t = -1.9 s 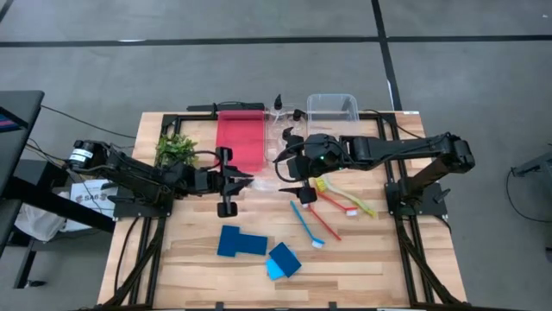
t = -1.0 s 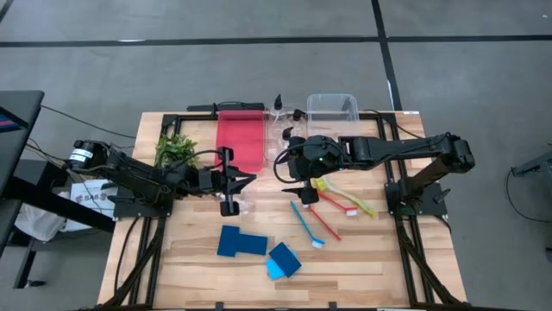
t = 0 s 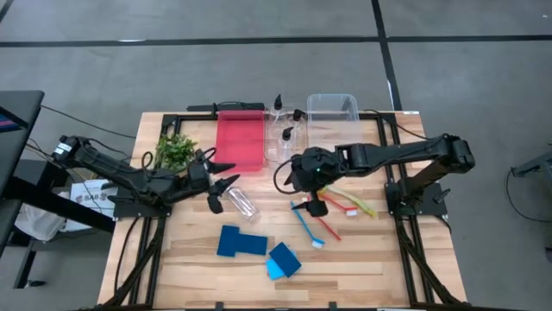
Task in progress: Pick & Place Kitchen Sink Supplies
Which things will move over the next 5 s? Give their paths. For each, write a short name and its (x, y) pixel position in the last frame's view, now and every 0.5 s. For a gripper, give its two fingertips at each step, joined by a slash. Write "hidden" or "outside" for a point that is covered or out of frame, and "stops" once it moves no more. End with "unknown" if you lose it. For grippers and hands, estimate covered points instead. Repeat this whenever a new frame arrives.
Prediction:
clear bottle with black cap: (241, 202) (245, 197) (244, 196) (240, 200) (236, 203) (235, 201) (235, 197) (236, 192) (242, 181) (251, 166) (256, 161)
robot's left gripper: (236, 165)/(239, 175) (240, 170)/(243, 177) (233, 161)/(236, 168) (231, 161)/(234, 167) (230, 161)/(233, 167) (226, 169)/(229, 176) (226, 169)/(228, 176) (225, 167)/(228, 174) (223, 163)/(226, 169) (223, 162)/(226, 169) (230, 166)/(234, 177)
robot's right gripper: (292, 210)/(284, 186) (287, 217)/(281, 194) (264, 218)/(259, 195) (246, 223)/(243, 200) (236, 218)/(237, 196) (249, 210)/(250, 189) (251, 208)/(251, 191) (251, 208)/(251, 190) (254, 194)/(255, 175) (268, 179)/(270, 157) (270, 177)/(274, 155)

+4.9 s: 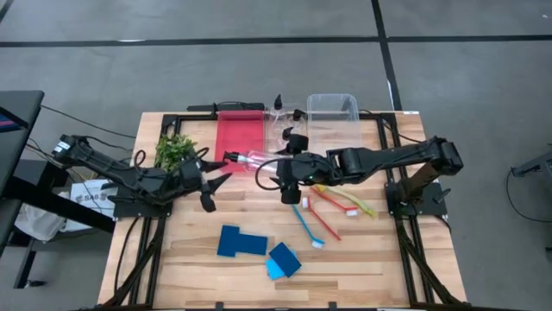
clear bottle with black cap: (255, 162) (258, 154) (264, 131) (267, 126) (267, 125) (266, 127) (265, 128) (265, 129) (265, 130) (269, 129) (271, 131)
robot's left gripper: (228, 164)/(232, 173) (230, 163)/(234, 176) (225, 131)/(231, 142) (226, 115)/(227, 125) (238, 110)/(239, 120) (246, 106)/(247, 116) (246, 108)/(246, 115) (247, 110)/(248, 117) (248, 111)/(249, 117) (249, 109)/(251, 116) (257, 107)/(262, 113)
robot's right gripper: (270, 177)/(274, 155) (272, 171)/(276, 150) (271, 146)/(281, 125) (270, 141)/(280, 120) (270, 140)/(281, 119) (270, 143)/(280, 121) (269, 144)/(279, 123) (270, 148)/(281, 121) (277, 149)/(286, 124) (298, 154)/(308, 129) (324, 147)/(339, 124)

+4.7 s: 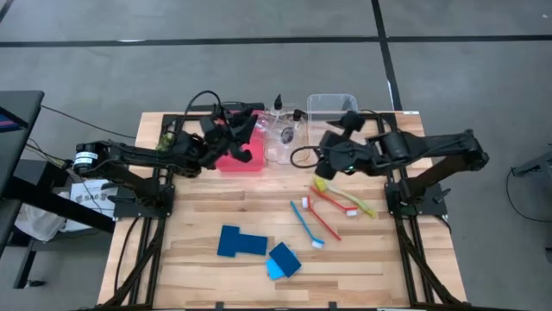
clear bottle with black cap: (272, 129) (271, 133) (270, 137) (272, 140) (274, 142) (273, 144) (272, 145) stops
robot's left gripper: (254, 109)/(257, 115) (258, 106)/(263, 111) (263, 107)/(269, 111) (268, 113)/(273, 117) (272, 117)/(275, 121) (272, 117)/(275, 120) (274, 119)/(278, 124) (274, 118)/(279, 123) (279, 124)/(283, 129) (281, 129)/(287, 137) (273, 128)/(278, 138)
robot's right gripper: (312, 149)/(325, 125) (325, 152)/(339, 130) (322, 159)/(335, 138) stops

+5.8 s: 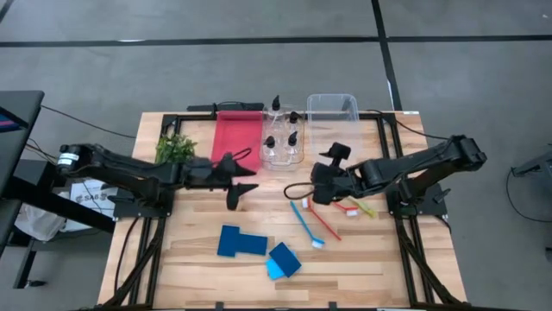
blue sponge: (229, 241) (229, 241) (229, 241) (229, 241) (229, 241) (229, 241) (228, 241) (228, 241) (228, 240) (226, 233) (233, 187)
robot's left gripper: (256, 174)/(258, 185) (251, 200)/(253, 211) (257, 213)/(256, 226) (259, 205)/(258, 219) (260, 210)/(258, 222) (249, 229)/(248, 241) (230, 223)/(231, 235) (228, 223)/(229, 234) (228, 226)/(228, 231) (226, 221)/(226, 222) (226, 179)/(227, 180)
robot's right gripper: (311, 177)/(320, 154) (290, 201)/(294, 177) (279, 235)/(278, 208) (291, 271)/(282, 245) (288, 256)/(288, 229) (289, 253)/(290, 230) (288, 255)/(289, 233) (287, 262)/(288, 239) stops

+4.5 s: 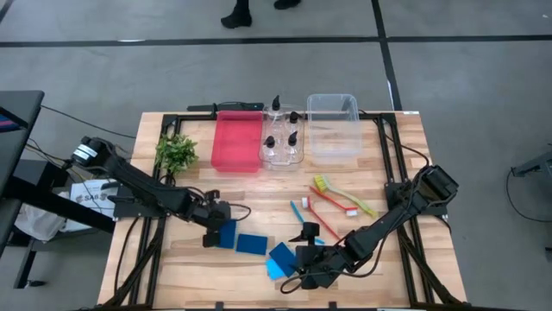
blue sponge: (226, 233) (233, 187) (229, 142) (232, 147) (235, 152) (237, 155) stops
robot's left gripper: (226, 221)/(226, 222) (226, 179)/(227, 180) (219, 138)/(220, 138) (229, 141)/(230, 142) (229, 141)/(235, 147) (230, 143)/(237, 150) (245, 181)/(247, 191) (241, 222)/(239, 233) (248, 230)/(246, 240) (247, 235)/(246, 242) (247, 238)/(246, 239)

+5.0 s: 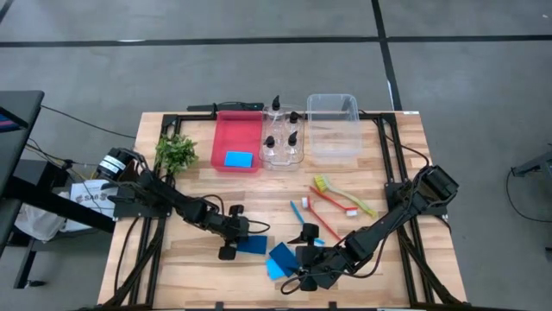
blue sponge: (252, 244) (255, 220) (247, 184) (239, 151) (236, 140) stops
robot's left gripper: (247, 238)/(246, 239) (250, 223)/(250, 224) (239, 183)/(240, 184) (230, 147)/(231, 147) (227, 146)/(228, 146) (225, 145)/(225, 145) (223, 144)/(227, 146) (223, 144)/(231, 148) (254, 184)/(254, 194) (258, 199)/(256, 208) (284, 219)/(281, 228)
robot's right gripper: (286, 266)/(287, 243) (286, 266)/(287, 243) (286, 266)/(287, 243) (285, 266)/(287, 243) (285, 266)/(287, 243) (285, 266)/(286, 243) (285, 266)/(286, 243) (285, 266)/(286, 243) (285, 266)/(286, 243) (294, 281)/(292, 257) (305, 293)/(300, 267)

